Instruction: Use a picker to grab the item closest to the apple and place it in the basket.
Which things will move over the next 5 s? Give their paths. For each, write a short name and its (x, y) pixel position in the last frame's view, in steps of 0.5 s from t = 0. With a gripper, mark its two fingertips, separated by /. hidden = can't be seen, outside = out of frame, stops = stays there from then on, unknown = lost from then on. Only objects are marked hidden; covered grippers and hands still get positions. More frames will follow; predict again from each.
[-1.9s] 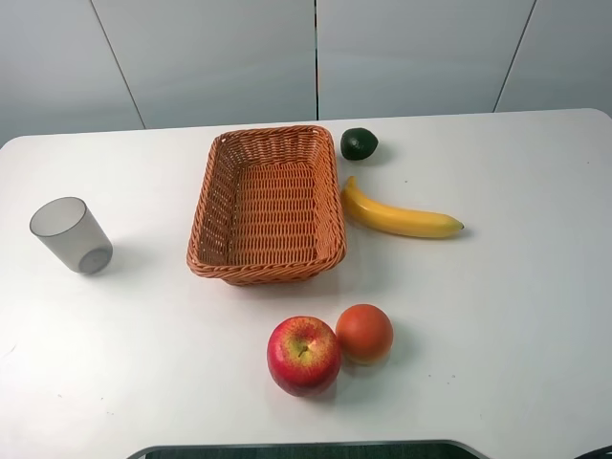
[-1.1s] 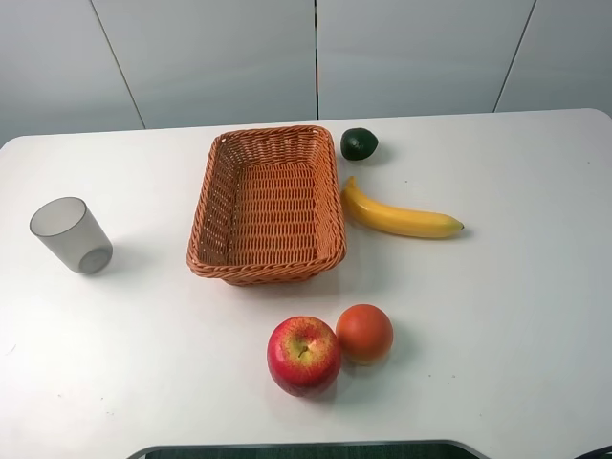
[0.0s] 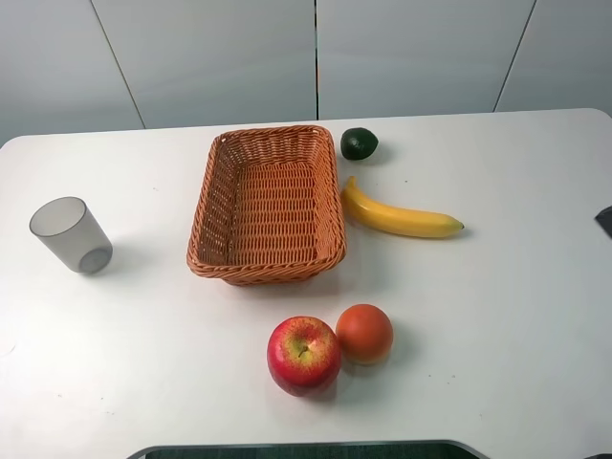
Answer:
orange-red round fruit: (364, 334) (364, 334) (364, 334) (364, 334) (364, 334) (364, 334) (364, 334) (364, 334) (364, 331) (365, 332) (370, 321)
black robot gripper: (610, 316)/(596, 219) (484, 312)/(480, 214) (397, 340)/(385, 248) (371, 347)/(363, 264) (358, 358)/(353, 279) (355, 366)/(352, 288) (348, 365)/(347, 290) (344, 368)/(347, 297) (347, 355)/(364, 312) (348, 356)/(365, 313) (353, 347)/(373, 302)

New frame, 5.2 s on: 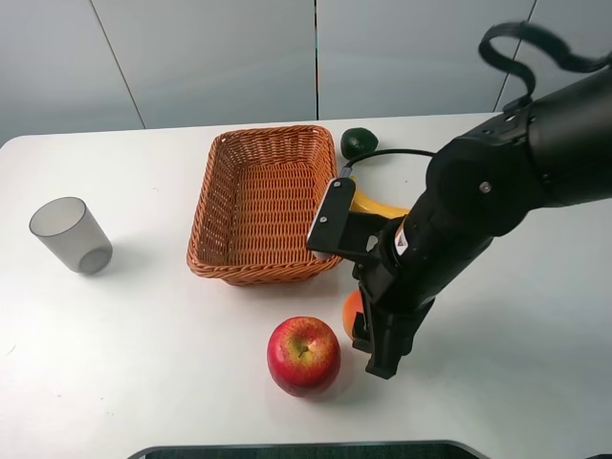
orange-red round fruit: (372, 316) (354, 247) (323, 217) (292, 188) (280, 186) (278, 198) (275, 206) (272, 212) stops
black robot gripper: (355, 342)/(377, 297) (330, 270)/(374, 233) (299, 235)/(344, 207) (267, 199)/(314, 181) (253, 193)/(305, 179) (263, 196)/(323, 183) (334, 166)/(402, 156) (421, 141)/(486, 134) (573, 135)/(595, 130) outside outside

